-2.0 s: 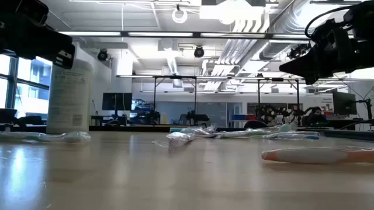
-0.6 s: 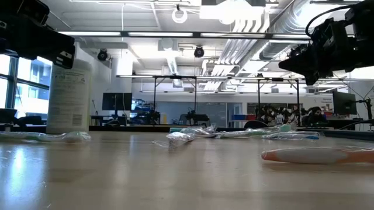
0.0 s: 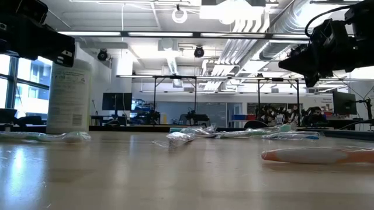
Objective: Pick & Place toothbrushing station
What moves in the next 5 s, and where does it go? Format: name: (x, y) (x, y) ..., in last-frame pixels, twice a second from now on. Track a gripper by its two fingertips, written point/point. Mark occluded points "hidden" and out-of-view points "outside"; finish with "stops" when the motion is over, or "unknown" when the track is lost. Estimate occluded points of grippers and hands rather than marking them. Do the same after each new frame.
wrapped green and white toothbrush: (43, 137) (43, 137) (43, 137) (43, 137) (43, 137) (43, 137) (42, 137) (48, 134) (95, 88) (168, 29) (210, 18)
robot's left gripper: (72, 43)/(71, 43) (72, 43)/(71, 43) (73, 41)/(72, 41) (89, 42)/(77, 32) (74, 100)/(61, 98) (52, 125)/(34, 126) (41, 148)/(19, 153) (32, 153)/(30, 153) (97, 88)/(96, 88) (185, 9)/(185, 9) outside
robot's right gripper: (278, 65)/(278, 66) (278, 48)/(278, 48) (268, 45)/(268, 45) (264, 45)/(263, 45) (267, 39)/(267, 39) (272, 34)/(272, 34) (279, 27)/(279, 27) (280, 26)/(280, 26) (275, 23)/(275, 24) (283, 2)/(267, 14) outside/(257, 4)

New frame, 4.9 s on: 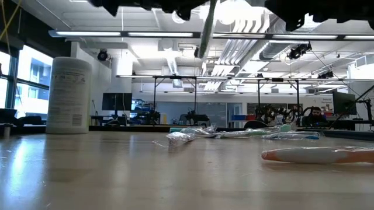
wrapped green and white toothbrush: (209, 17) (214, 18) (219, 18) (225, 18) (232, 17) (238, 16) hidden hidden hidden hidden hidden
robot's left gripper: outside outside outside outside outside (230, 11)/(226, 0) (222, 37)/(215, 26) (219, 45)/(211, 33) (218, 47)/(209, 37) stops
robot's right gripper: outside/(264, 3) outside outside outside outside outside outside outside outside outside outside

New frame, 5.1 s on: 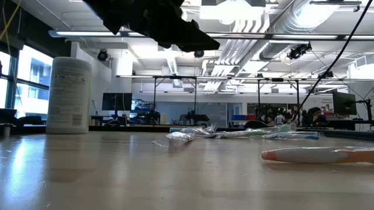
robot's right gripper: outside outside outside outside outside outside outside (357, 5)/(356, 6) outside outside outside

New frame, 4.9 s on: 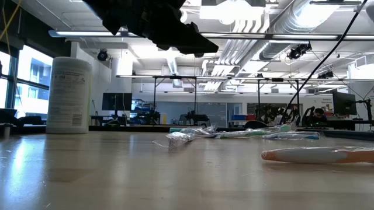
wrapped green and white toothbrush: (372, 13) (371, 28) hidden hidden (371, 21) (371, 24) (370, 37) (368, 38) (366, 39) (365, 32) (363, 44)
wrapped orange and white toothbrush: (328, 155) (319, 155) stops
robot's left gripper: (217, 49)/(206, 42) (217, 49)/(206, 42) (217, 49)/(206, 42) (219, 45)/(209, 38) (221, 39)/(212, 32) (224, 33)/(216, 25) (226, 27)/(219, 18) (227, 25)/(220, 17) (227, 25)/(220, 17) (227, 25)/(220, 17) (225, 31)/(217, 23)
robot's right gripper: outside outside outside outside outside (369, 46)/(369, 46) (365, 47)/(365, 46) (356, 39)/(356, 39) (349, 30)/(349, 30) (349, 22)/(348, 23) (337, 37)/(337, 38)

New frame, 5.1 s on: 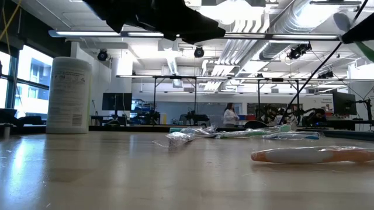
wrapped green and white toothbrush: (362, 48) hidden (373, 17) (372, 26) (372, 26) (372, 29) (372, 33) (373, 35) (370, 39) stops
robot's left gripper: (224, 32)/(216, 24) (225, 32)/(217, 25) (225, 32)/(217, 24) (225, 32)/(217, 25) (225, 32)/(217, 24) (226, 30)/(218, 22) (226, 30)/(219, 22) (226, 29)/(219, 21) (225, 32)/(217, 24) (218, 41)/(209, 33) (226, 24)/(216, 15)
robot's right gripper: (343, 39)/(343, 39) outside outside outside/(373, 45) outside outside outside outside outside/(371, 12) outside outside

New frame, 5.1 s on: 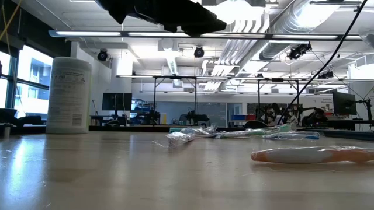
wrapped green and white toothbrush: (370, 40) (370, 40) (370, 40) (370, 40) (370, 41) (370, 46) (368, 53) (361, 64) (351, 78) (345, 89) (346, 90)
black wire caddy: hidden hidden hidden hidden hidden hidden hidden hidden (367, 113) (359, 114) (358, 115)
robot's left gripper: (225, 25)/(215, 17) (220, 35)/(210, 26) (220, 35)/(209, 27) (220, 35)/(210, 26) (220, 35)/(210, 25) (222, 33)/(212, 23) (222, 33)/(212, 23) (221, 34)/(211, 24) (220, 36)/(209, 26) (217, 40)/(206, 31) (217, 41)/(206, 31)
robot's right gripper: outside outside outside outside outside outside outside outside (372, 95)/(371, 95) (359, 96)/(359, 96) (361, 97)/(358, 96)

